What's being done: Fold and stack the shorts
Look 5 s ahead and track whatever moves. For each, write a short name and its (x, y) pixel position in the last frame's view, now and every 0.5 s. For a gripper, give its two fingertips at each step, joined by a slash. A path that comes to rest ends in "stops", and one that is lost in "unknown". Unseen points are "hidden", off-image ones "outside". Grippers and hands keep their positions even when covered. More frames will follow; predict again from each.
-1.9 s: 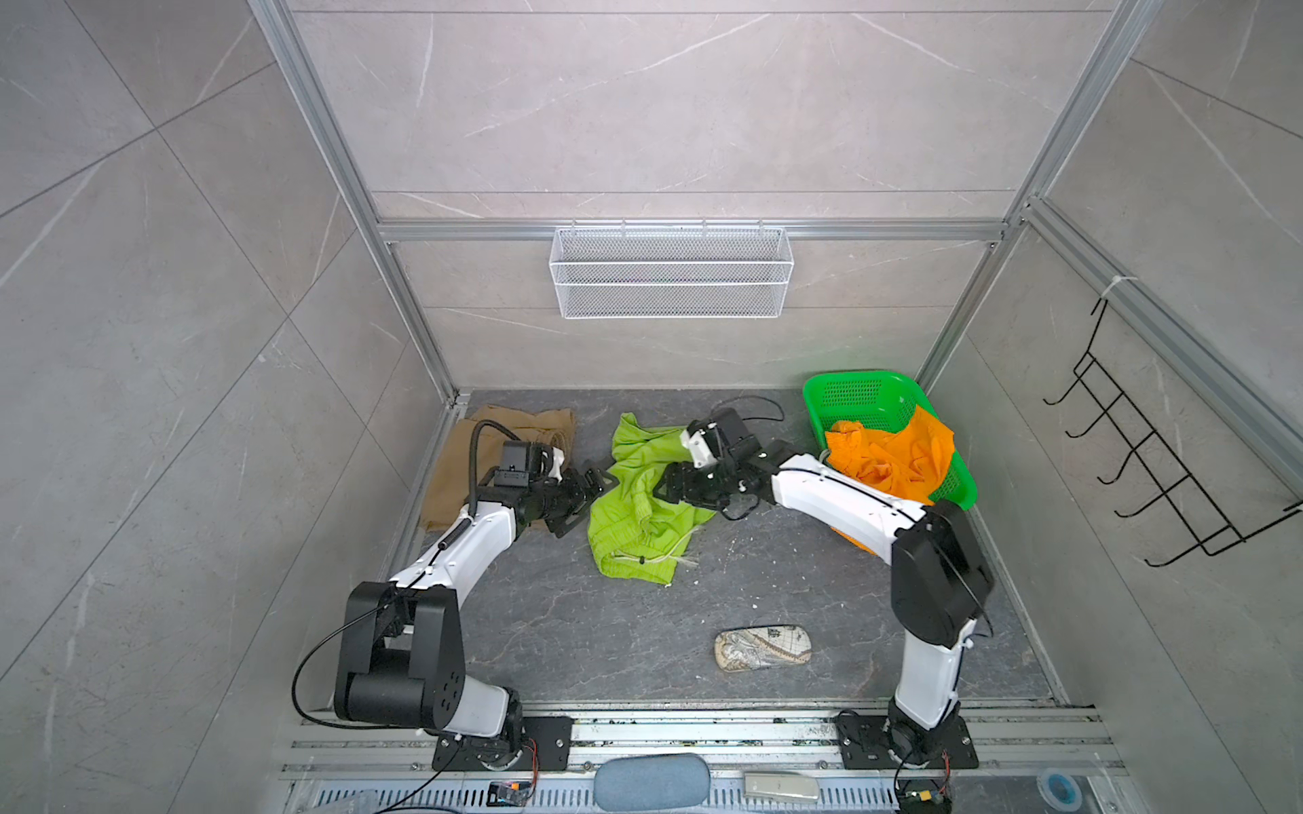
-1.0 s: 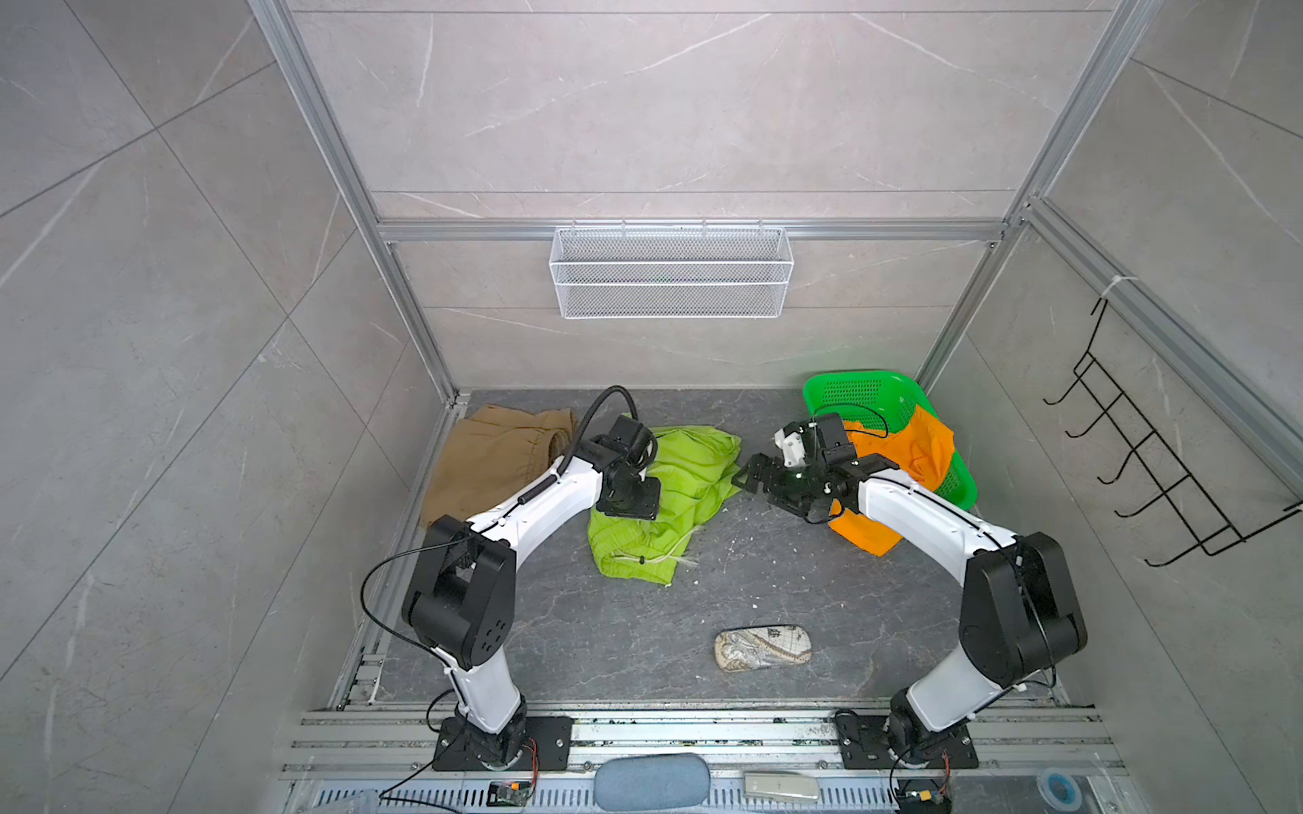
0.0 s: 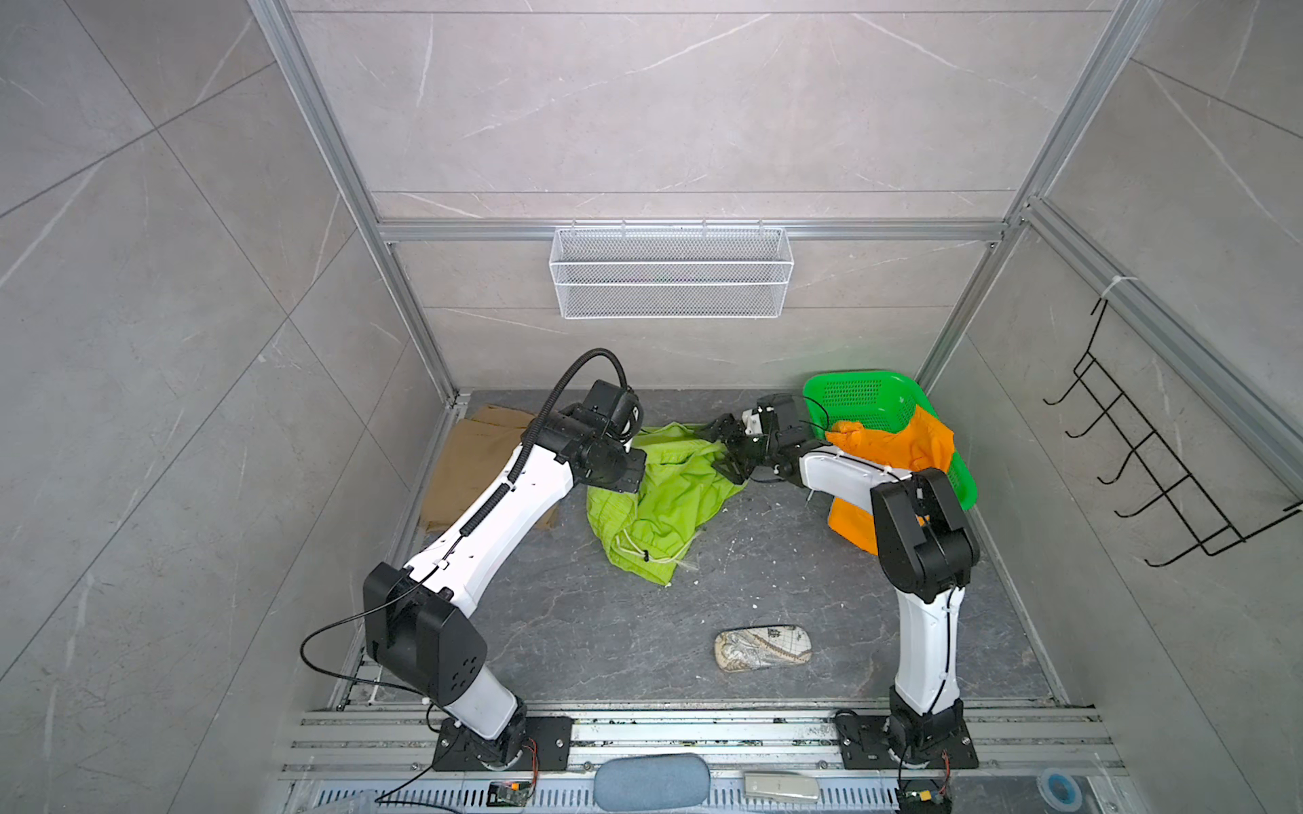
lime green shorts: (658, 497) (650, 477) (611, 473) (613, 474) (616, 475) (618, 476) (633, 460) (646, 388) (717, 385) (693, 472) (680, 433)
robot's left gripper: (626, 475)/(629, 476) (567, 447)/(569, 447) (557, 429)/(559, 429) (560, 428)/(562, 428) (562, 427)/(565, 427) (560, 429)/(562, 429) (548, 411)/(551, 411) (558, 338)/(560, 338) (564, 308)/(567, 308) (559, 414)/(561, 413) (558, 376)/(560, 375)
robot's right gripper: (694, 432)/(711, 463) (711, 412)/(714, 418) (750, 390)/(752, 394) (705, 469)/(718, 492) (691, 458)/(698, 483) (699, 458)/(699, 460) (757, 381)/(757, 382) (834, 302)/(835, 304) (977, 219)/(978, 220) (790, 368)/(791, 369) (803, 311)/(804, 312)

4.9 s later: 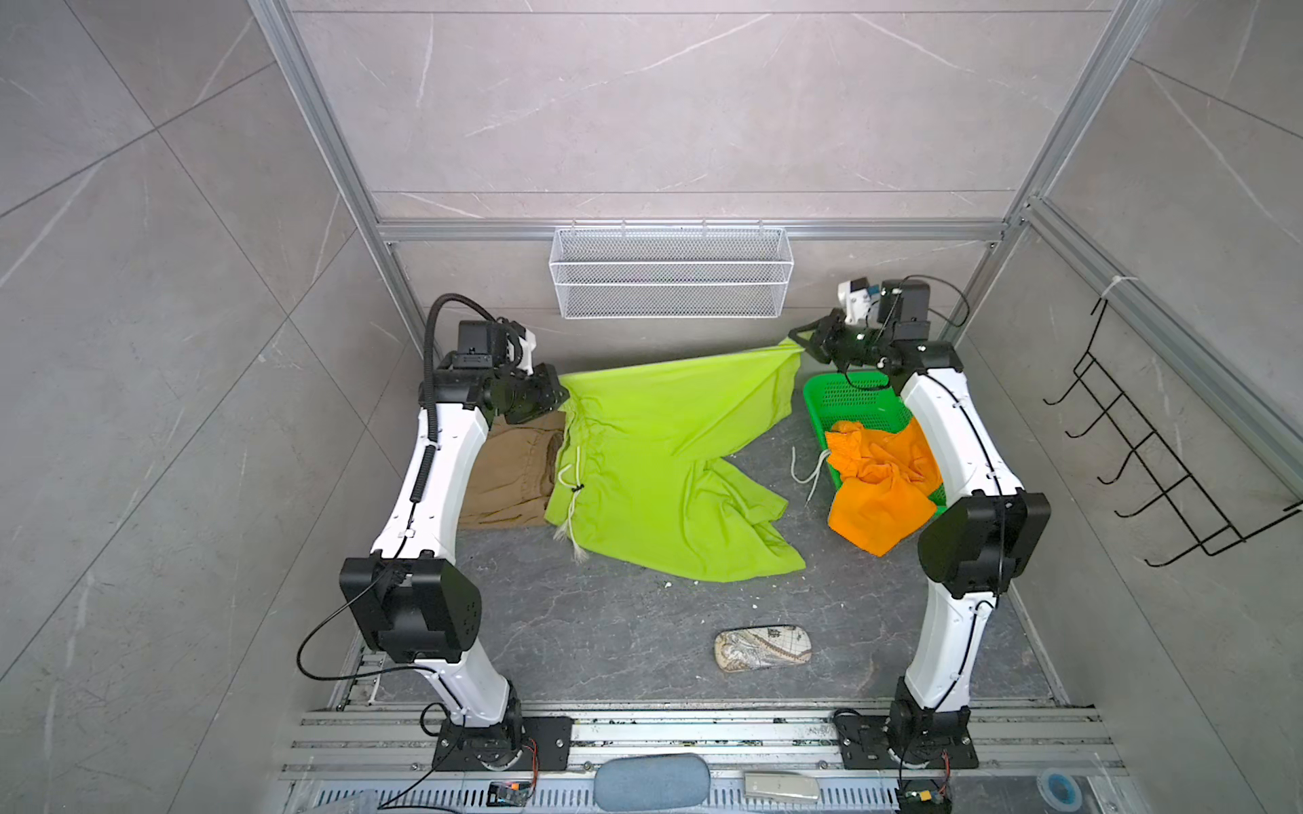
lime green shorts: (678, 462) (694, 356) (730, 390) (743, 366) (781, 367) (746, 457) (692, 492) (692, 474) (702, 509) (715, 537) (718, 535)
robot's left gripper: (561, 395)/(563, 394) (535, 302)/(537, 302) (575, 304)/(577, 303) (596, 314)/(597, 313) (572, 298)/(573, 298) (593, 367)/(595, 366) (584, 428)/(585, 427) (580, 399)/(582, 398) (573, 441)/(574, 439) (524, 486)/(542, 468) (555, 508)/(570, 465)
robot's right gripper: (793, 334)/(793, 335) (953, 235)/(953, 236) (933, 237)/(933, 239) (932, 256)/(932, 258) (1080, 198)/(1079, 199) (856, 301)/(856, 302) (794, 375)/(794, 377) (797, 335)/(798, 336) (783, 471)/(784, 472) (796, 552)/(797, 553) (803, 539)/(804, 540)

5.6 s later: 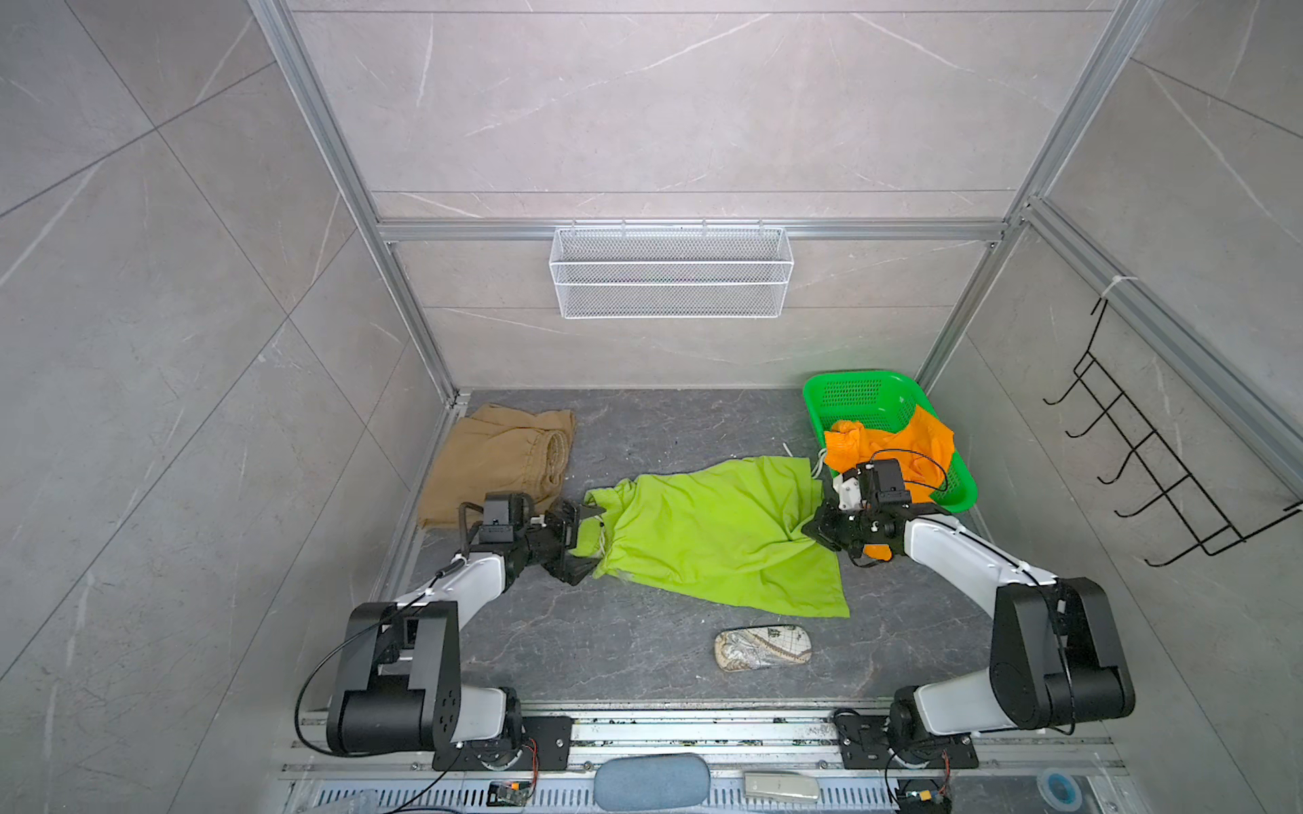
lime green shorts: (723, 533) (723, 533) (723, 533) (723, 533) (720, 526) (709, 512) (719, 529) (711, 521) (711, 521) (706, 505) (704, 503)
robot's left gripper: (599, 560)/(604, 512) (600, 561)/(604, 516) (605, 589)/(608, 541) (612, 577)/(612, 547) (604, 506)/(604, 504) (591, 419)/(592, 417) (576, 502)/(576, 501) (575, 461)/(576, 459) (583, 493)/(583, 492) (582, 480)/(583, 479) (589, 440)/(589, 439)
robot's right gripper: (802, 530)/(804, 531) (804, 523)/(805, 525) (803, 522)/(805, 523) (803, 522)/(804, 523) (811, 501)/(812, 502) (816, 477)/(818, 478) (793, 567)/(794, 568) (797, 510)/(798, 511) (781, 575)/(783, 577) (789, 531)/(791, 532) (787, 519)/(789, 520)

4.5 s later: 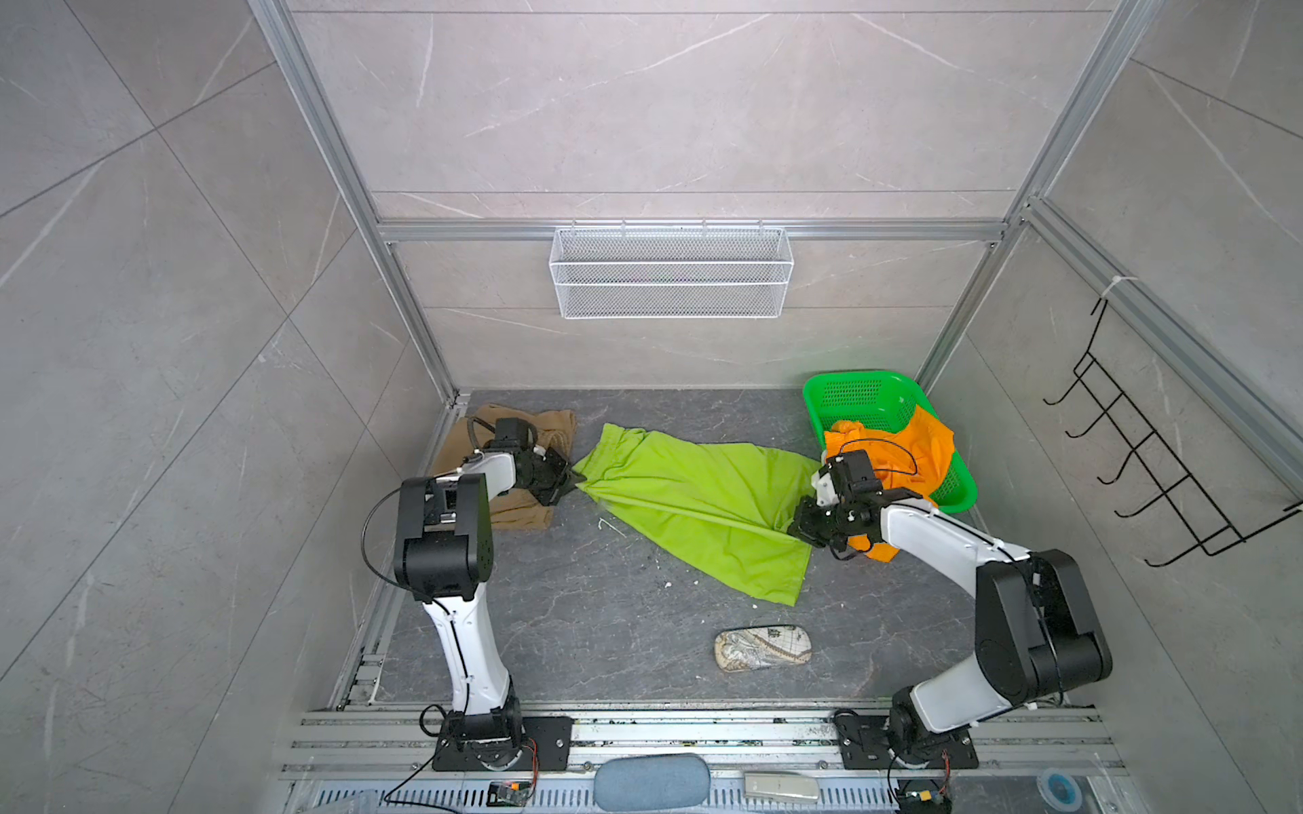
robot's left gripper: (582, 480)/(583, 479) (589, 440)/(589, 439) (601, 453)/(602, 452) (604, 484)/(604, 483) (613, 465)/(614, 464) (581, 422)/(582, 421) (575, 473)/(576, 472) (571, 500)/(575, 495) (553, 503)/(581, 469) (596, 480)/(623, 448) (599, 503)/(623, 470)
robot's right gripper: (789, 531)/(791, 532) (787, 519)/(789, 520) (776, 550)/(777, 551) (788, 520)/(790, 521) (792, 451)/(794, 451) (793, 425)/(795, 426) (781, 509)/(783, 510) (777, 531)/(783, 533) (776, 519)/(792, 524) (785, 531)/(809, 542) (793, 519)/(795, 520)

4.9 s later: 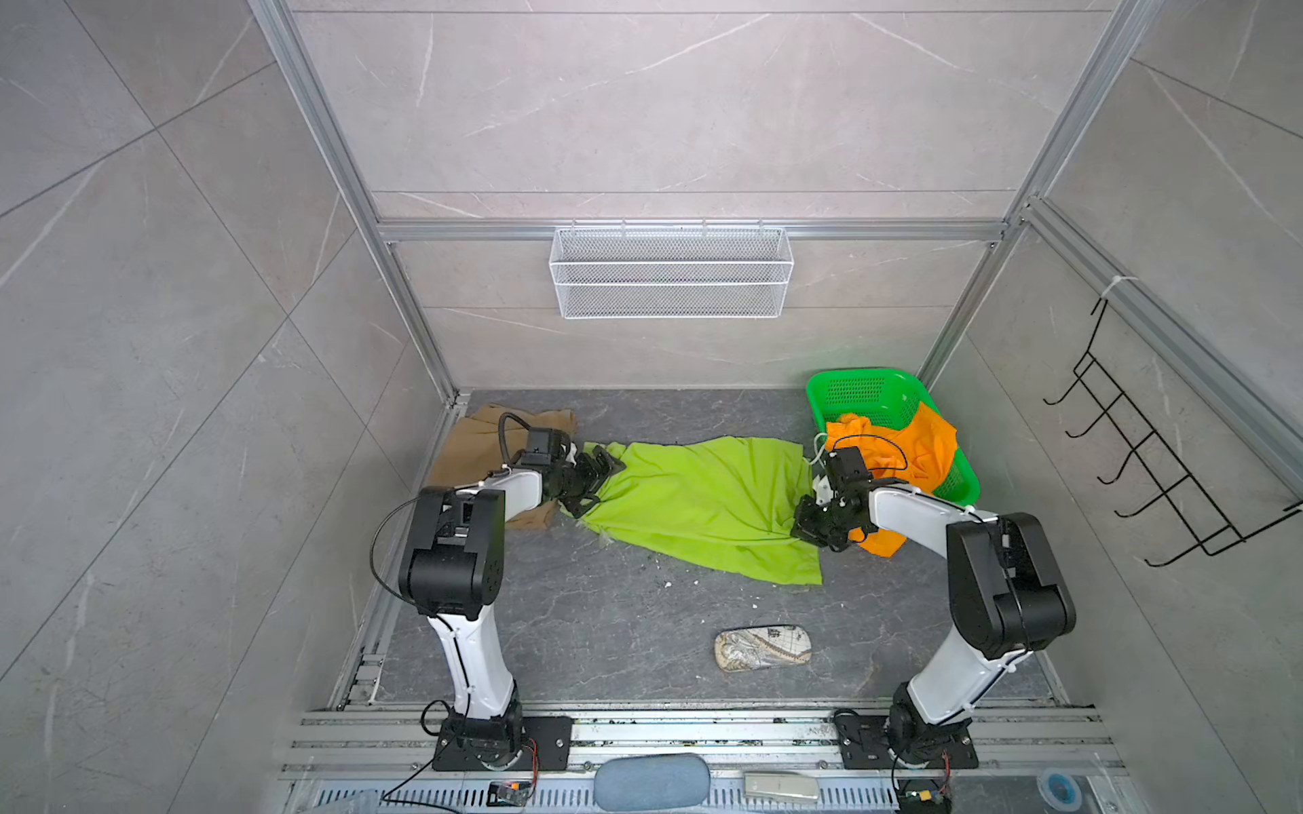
robot's left gripper: (599, 501)/(623, 468) (599, 507)/(621, 473) (597, 512)/(618, 477) (594, 511)/(611, 475) (596, 515)/(612, 478) (588, 523)/(612, 487) (615, 498)/(648, 468) (627, 540)/(656, 508) (616, 554)/(648, 523) (577, 503)/(622, 486) (554, 520)/(603, 507)
robot's right gripper: (791, 532)/(796, 535) (805, 523)/(807, 524) (798, 570)/(802, 572) (796, 496)/(798, 496) (804, 564)/(809, 566) (798, 531)/(833, 542) (737, 459)/(770, 482) (727, 450)/(754, 472) (749, 446)/(783, 464) (751, 441)/(789, 456) (754, 534)/(793, 553)

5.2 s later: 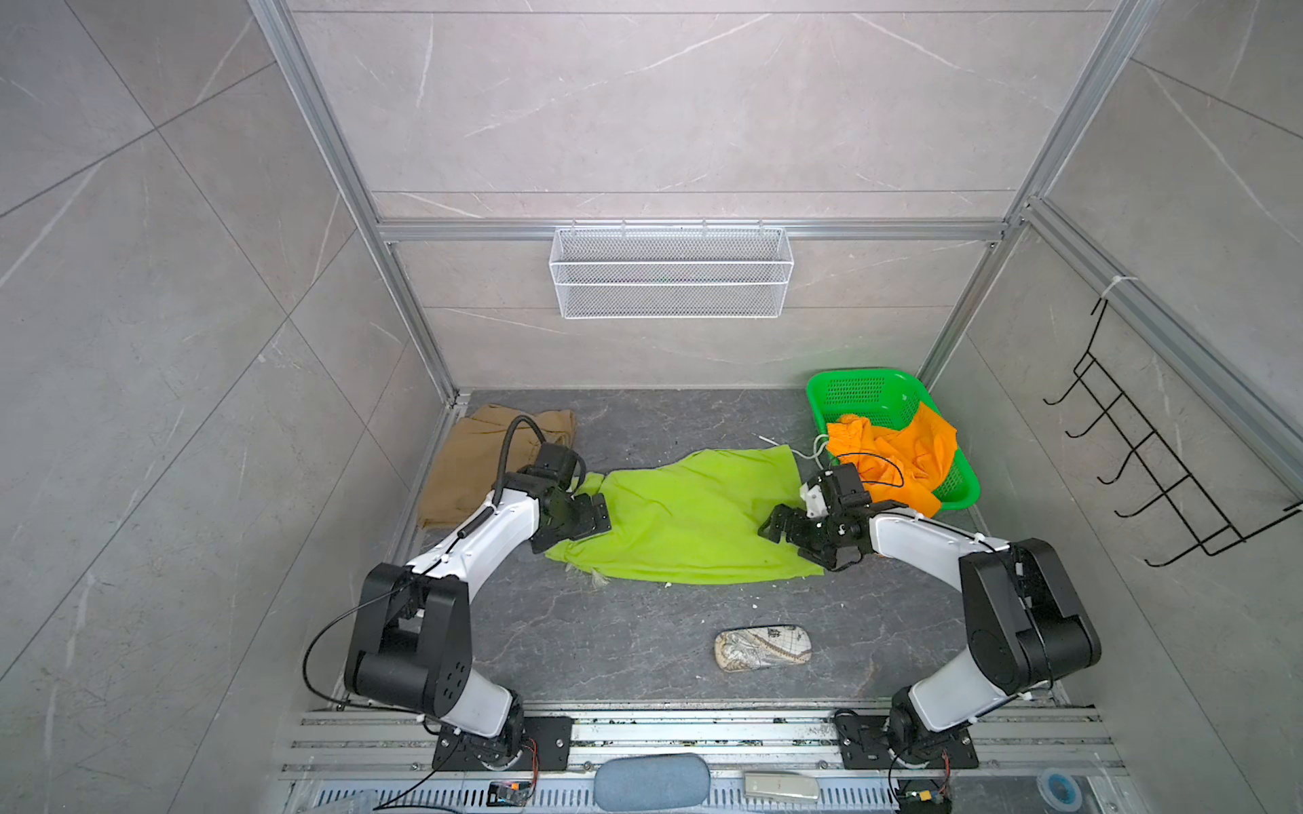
lime green shorts: (692, 521) (718, 523) (721, 523) (722, 523) (721, 524) (710, 526) (695, 527) (681, 527) (668, 519) stops
robot's left gripper: (559, 540)/(606, 524) (554, 539)/(596, 517) (574, 540)/(607, 522) (592, 534)/(612, 527) (602, 531)/(603, 531) (582, 526)/(584, 526) (569, 488)/(571, 488) (566, 481)/(568, 481) (554, 482)/(556, 482) stops
robot's right gripper: (760, 533)/(799, 553) (792, 534)/(834, 555) (791, 535)/(834, 556) (790, 535)/(832, 555) (789, 534)/(831, 555) (783, 536)/(825, 556) (759, 490)/(799, 510) (648, 469)/(681, 492) (615, 455)/(645, 478) (622, 461)/(657, 480) (602, 527)/(638, 544)

